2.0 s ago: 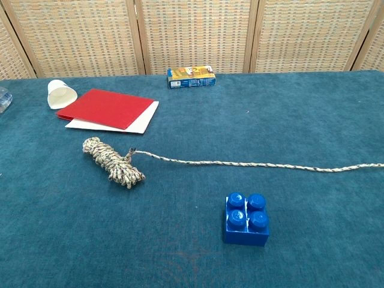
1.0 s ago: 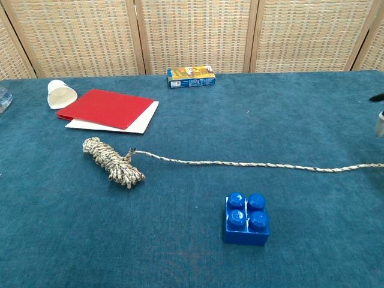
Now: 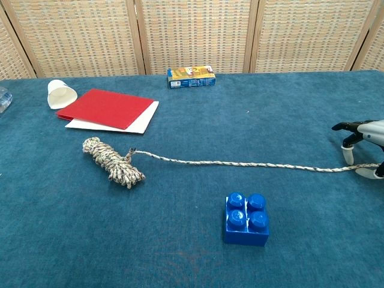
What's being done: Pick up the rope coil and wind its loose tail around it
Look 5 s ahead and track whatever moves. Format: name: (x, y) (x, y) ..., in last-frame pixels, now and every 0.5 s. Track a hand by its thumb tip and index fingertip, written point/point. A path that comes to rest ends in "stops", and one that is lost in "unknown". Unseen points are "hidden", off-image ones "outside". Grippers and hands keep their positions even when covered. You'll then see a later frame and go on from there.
speckled beige rope coil: (118, 164) (118, 164) (118, 164) (118, 164) (118, 164) (118, 163) (118, 161) (124, 144) (145, 98) (182, 70) (217, 87)
left robot hand: outside outside outside (23, 144)/(78, 89) (73, 159)/(130, 126) (87, 167)/(128, 143) (91, 163)/(114, 147) (98, 147)/(114, 131) (122, 111)/(131, 91) (162, 90)/(164, 66) (195, 102)/(199, 81)
right robot hand: (356, 170)/(350, 164) (354, 172)/(353, 168) (357, 165)/(357, 161) (367, 160)/(367, 156) (371, 158)/(372, 154) (373, 156)/(373, 152) (374, 154)/(374, 150) (376, 151)/(376, 147) (376, 138)/(376, 134) (361, 105)/(360, 99) (344, 73)/(341, 67)

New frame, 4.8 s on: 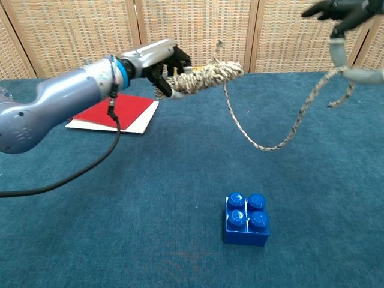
speckled beige rope coil: (205, 79) (235, 98) (252, 117) (259, 124) (259, 96) (265, 51) (260, 37) (254, 40) (249, 40) (254, 53) (260, 67)
left robot hand: (184, 96)/(188, 73) (211, 112)/(215, 93) (228, 127)/(235, 109) (233, 132)/(243, 114) (231, 110)/(243, 87) (237, 75)/(245, 46) (237, 60)/(240, 34) (234, 60)/(234, 36) (230, 60)/(229, 38) (232, 71)/(235, 50) (234, 82)/(241, 61)
right robot hand: (344, 73)/(341, 67) outside outside outside outside (314, 20)/(316, 17) (315, 49)/(317, 43) (314, 48)/(316, 42) (309, 25)/(311, 19) outside outside

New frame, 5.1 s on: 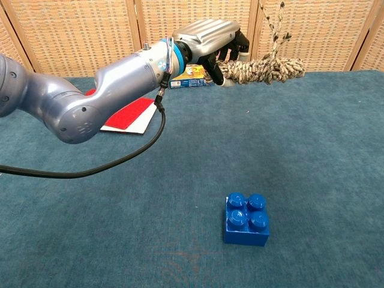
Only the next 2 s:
speckled beige rope coil: (260, 70) (259, 68) (262, 45) (266, 26) (269, 19)
left robot hand: (234, 83)/(242, 63) (233, 84)/(241, 61) (237, 66)/(242, 40) (243, 51)/(246, 22) (250, 43)/(251, 13)
right robot hand: outside outside outside (297, 59)/(291, 36) (308, 71)/(298, 26)

